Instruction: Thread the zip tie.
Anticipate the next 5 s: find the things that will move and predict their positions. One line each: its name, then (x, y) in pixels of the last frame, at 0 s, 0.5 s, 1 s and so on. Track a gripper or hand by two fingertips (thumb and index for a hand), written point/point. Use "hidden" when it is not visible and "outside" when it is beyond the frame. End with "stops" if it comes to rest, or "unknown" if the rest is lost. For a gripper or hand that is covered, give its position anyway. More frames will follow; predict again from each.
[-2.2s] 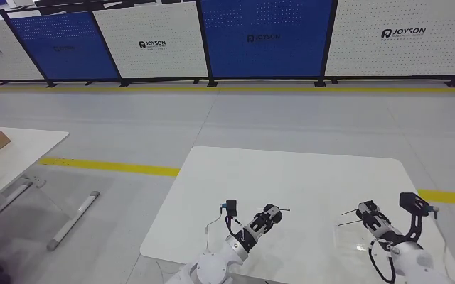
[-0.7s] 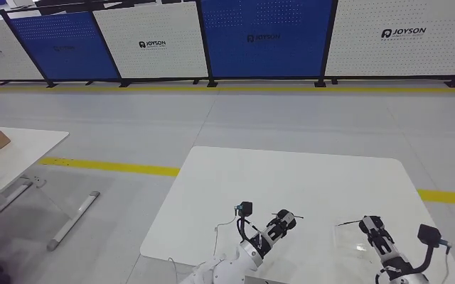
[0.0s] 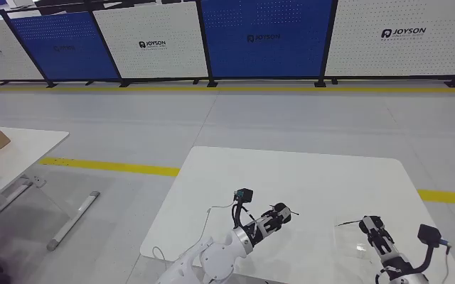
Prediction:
black zip tie: (362, 220) (346, 217) (331, 215) (318, 212) (318, 212) (318, 212) (317, 212) stops
robot's right gripper: (363, 216)/(363, 216) (343, 210)/(343, 210) (333, 209)/(334, 209) (319, 207)/(319, 207) stops

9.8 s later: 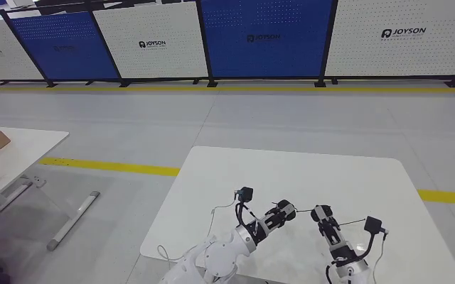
robot's left gripper: (294, 204)/(294, 204) (294, 203)/(295, 203) (295, 203)/(295, 203) (296, 205)/(296, 205) (299, 208)/(299, 208) (297, 206)/(297, 206) (295, 203)/(296, 203) (296, 202)/(296, 202) (297, 204)/(297, 204) (290, 207)/(305, 205) (297, 205)/(302, 205)

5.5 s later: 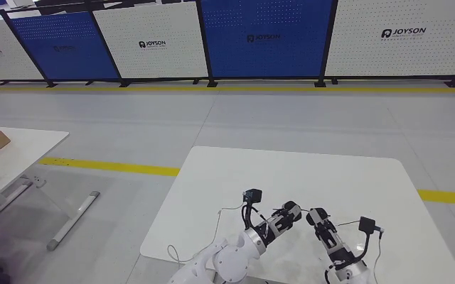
black zip tie: (314, 212) (315, 212) (316, 212) (317, 212) (317, 212) (316, 212) (317, 212) (317, 212) (313, 207) (310, 202) (311, 202)
robot's left gripper: (300, 205)/(301, 205) (303, 207)/(303, 207) (301, 208)/(302, 208) (289, 205)/(304, 204) (294, 202)/(297, 202) (296, 203)/(297, 203) (290, 206)/(306, 207) (298, 205)/(298, 205) (297, 204)/(298, 204) (289, 194)/(289, 194) (289, 191)/(289, 191)
robot's right gripper: (309, 208)/(310, 208) (312, 207)/(312, 207) (311, 208)/(311, 208) (314, 208)/(314, 208) (314, 208)/(314, 209) (313, 208)/(313, 208) (314, 208)/(314, 208) (313, 209)/(313, 209) (312, 209)/(313, 209) (314, 213)/(324, 217) (318, 212)/(330, 217)

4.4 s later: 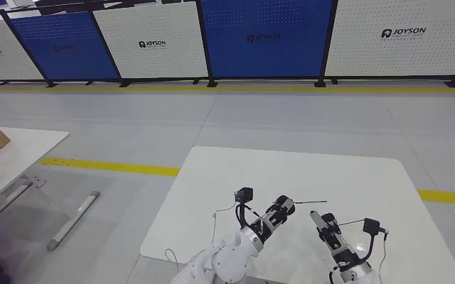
black zip tie: (287, 203) (288, 203) (290, 203) (291, 202) (293, 204) (295, 206) (297, 208) (299, 211) stops
black zip tie: (310, 202) (311, 202) (312, 201) (314, 201) (316, 203) (319, 204) (322, 209) (324, 214) (323, 210) stops
robot's left gripper: (292, 198)/(293, 198) (289, 191)/(289, 191) (296, 197)/(296, 197) (296, 198)/(296, 198) (298, 200)/(298, 200) (301, 201)/(301, 201) (303, 204)/(303, 204) (305, 208)/(306, 208) stops
robot's right gripper: (311, 212)/(321, 215) (317, 213)/(327, 218) (304, 214)/(327, 215) (302, 214)/(329, 215) (303, 213)/(332, 213) (302, 211)/(315, 210) (302, 209)/(313, 208) (303, 209)/(312, 208) (300, 211)/(309, 209) stops

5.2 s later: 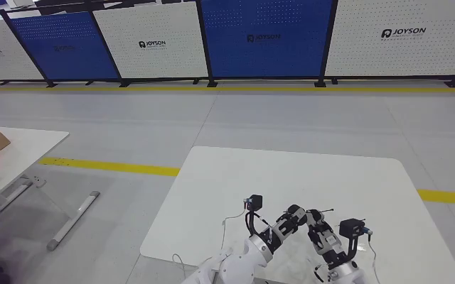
black zip tie: (318, 212) (321, 207) (323, 209) (326, 210) (328, 212) (323, 212) (319, 211) (316, 210) (313, 209) (306, 210) (306, 210)

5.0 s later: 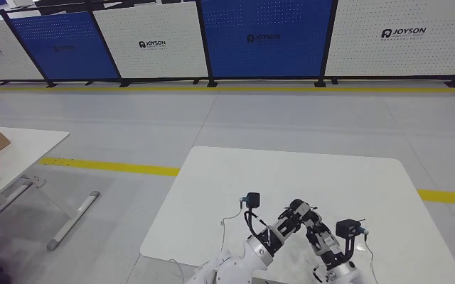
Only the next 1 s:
black zip tie: (299, 208) (292, 207) (284, 205)
black zip tie: (306, 210) (299, 211) (291, 211)
robot's left gripper: (308, 202)/(308, 202) (300, 196)/(300, 196) (290, 200)/(290, 199)
robot's right gripper: (303, 212)/(303, 212) (326, 218)/(347, 216) (362, 222)/(377, 225)

